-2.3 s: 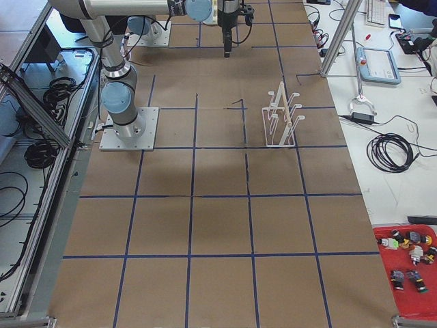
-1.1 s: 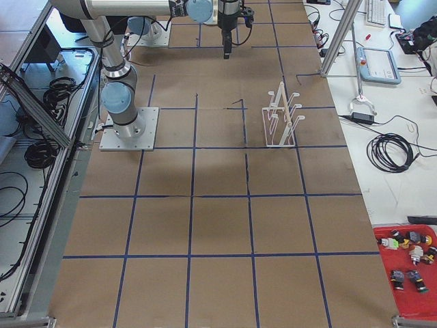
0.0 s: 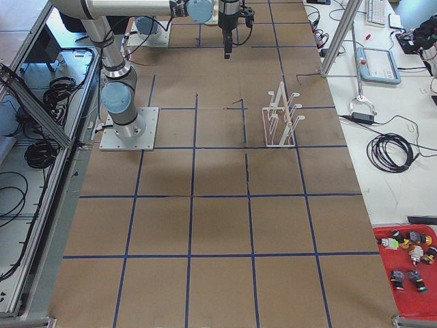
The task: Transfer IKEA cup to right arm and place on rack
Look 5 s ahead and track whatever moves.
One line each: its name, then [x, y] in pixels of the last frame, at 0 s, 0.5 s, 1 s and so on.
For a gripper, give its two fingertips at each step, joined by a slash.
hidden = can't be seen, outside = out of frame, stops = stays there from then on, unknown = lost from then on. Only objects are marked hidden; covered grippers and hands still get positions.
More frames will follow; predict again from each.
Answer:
robot's left gripper: outside outside outside [230, 2]/[230, 9] [230, 8]/[229, 16] [229, 9]/[229, 16] [230, 11]/[230, 16] [231, 13]/[231, 13] [235, 1]/[235, 2] outside outside
robot's right gripper: [226, 45]/[227, 58] [226, 45]/[227, 58] [226, 45]/[227, 58] [226, 45]/[227, 58] [232, 44]/[232, 57] [249, 43]/[244, 58] [249, 31]/[243, 50] [254, 19]/[245, 38] [255, 16]/[246, 34] stops

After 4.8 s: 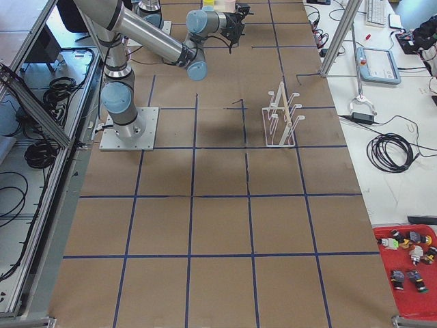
white cup: hidden hidden hidden [268, 3] [256, 12] [254, 15] [251, 18] stops
robot's left gripper: outside outside outside [258, 0]/[258, 0] [248, 11]/[248, 11] [245, 14]/[245, 14] stops

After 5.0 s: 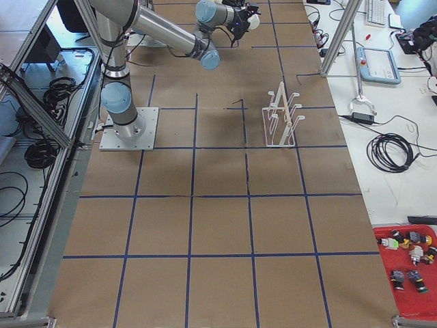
white cup: [251, 20] [252, 20] [252, 20] [252, 20] [257, 24] [263, 29] [270, 36] [279, 47] [289, 59] [296, 70] [300, 79]
robot's left gripper: [243, 16]/[242, 16] [243, 15]/[242, 15] [243, 15]/[243, 15] [247, 13]/[241, 14] [252, 7]/[238, 8] outside outside outside outside outside outside
robot's right gripper: [260, 15]/[249, 30] [260, 16]/[250, 29] [259, 17]/[251, 28] [259, 16]/[251, 27] [260, 16]/[252, 27] [269, 20]/[262, 33] [280, 37]/[277, 52] [289, 54]/[288, 68] [299, 58]/[301, 70] [309, 66]/[313, 78] [311, 75]/[315, 86]

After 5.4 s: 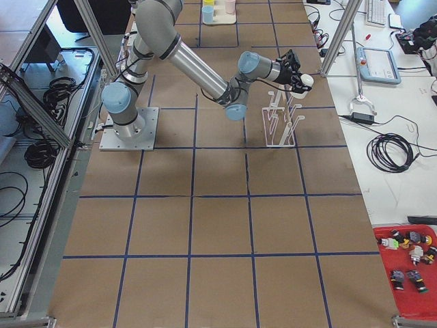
white cup: [302, 86] [301, 87] [299, 87] [296, 91] [294, 100] stops
robot's left gripper: outside outside outside outside/[207, 4] [211, 4]/[209, 10] [210, 10]/[209, 17] [208, 13]/[207, 18] [208, 15]/[208, 16] [210, 9]/[210, 9] outside outside
robot's right gripper: [307, 78]/[311, 89] [305, 80]/[308, 91] [303, 81]/[306, 91] [302, 80]/[305, 91] [300, 77]/[305, 92] [301, 71]/[306, 86] [295, 50]/[301, 65] [281, 32]/[286, 49] [269, 19]/[270, 39] [269, 14]/[266, 35] [270, 14]/[264, 34]

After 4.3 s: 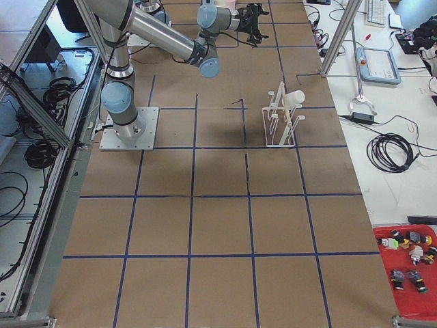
light blue cup: hidden hidden hidden hidden hidden [262, 7] [260, 8] [257, 11] [254, 14] stops
robot's left gripper: [210, 1]/[210, 2] outside outside outside outside [262, 1]/[261, 1] [248, 9]/[247, 9] [244, 11]/[244, 11] stops
robot's right gripper: [269, 15]/[267, 37] [270, 14]/[265, 35] [270, 14]/[262, 34] [269, 15]/[262, 34] [270, 14]/[263, 33] [269, 15]/[262, 34] [269, 15]/[262, 34] [266, 15]/[257, 32] [262, 15]/[251, 31] [259, 13]/[249, 27] [257, 13]/[247, 28]

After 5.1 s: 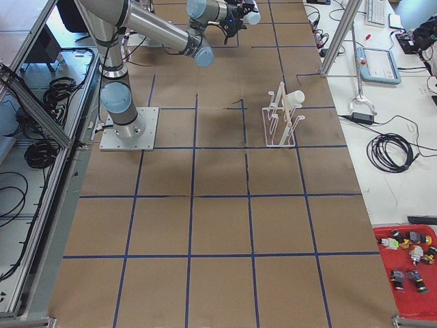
light blue cup: [252, 15] [252, 15] [252, 16] [252, 16] [252, 16] [252, 16] [252, 16] [253, 17] [256, 19] [262, 24] [268, 29]
robot's left gripper: [245, 12]/[244, 12] [245, 12]/[244, 12] [245, 12]/[244, 12] [245, 12]/[244, 12] [245, 12]/[244, 12] [245, 12]/[244, 12] [245, 11]/[245, 11] [249, 9]/[241, 10] [256, 0]/[242, 2] outside outside
robot's right gripper: [258, 13]/[247, 28] [258, 11]/[247, 26] [260, 10]/[249, 25] [260, 10]/[249, 24] [260, 11]/[249, 24] [260, 12]/[251, 23] [260, 12]/[251, 23] [259, 12]/[251, 23] [260, 12]/[252, 23] [272, 21]/[264, 34] [284, 35]/[280, 50]

